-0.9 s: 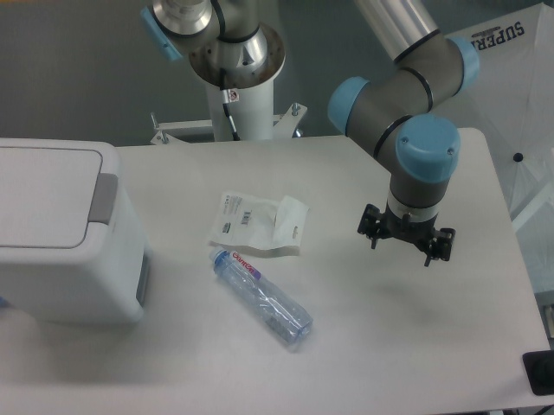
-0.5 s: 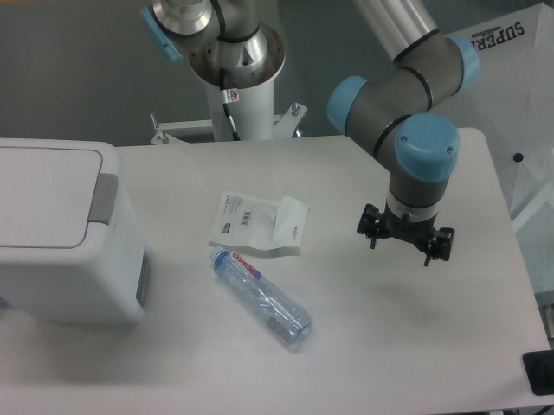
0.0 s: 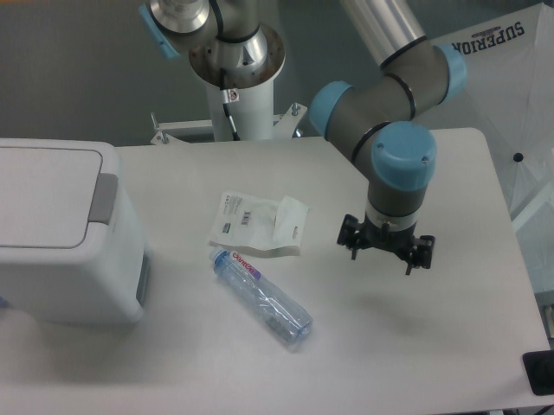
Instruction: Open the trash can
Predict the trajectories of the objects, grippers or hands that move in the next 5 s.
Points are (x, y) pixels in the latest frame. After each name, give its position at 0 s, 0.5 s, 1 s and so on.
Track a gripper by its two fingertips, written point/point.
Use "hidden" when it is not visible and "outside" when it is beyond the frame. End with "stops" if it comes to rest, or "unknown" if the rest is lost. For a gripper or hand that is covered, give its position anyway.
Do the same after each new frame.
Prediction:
gripper: (408, 268)/(359, 254) (373, 283)/(320, 275) (290, 265)/(232, 252) (205, 242)/(143, 220) (180, 228)/(118, 205) (174, 229)/(113, 206) (173, 226)/(114, 203) (174, 227)/(114, 204) (237, 233)/(173, 214) (370, 246)/(309, 236) (432, 243)/(376, 231)

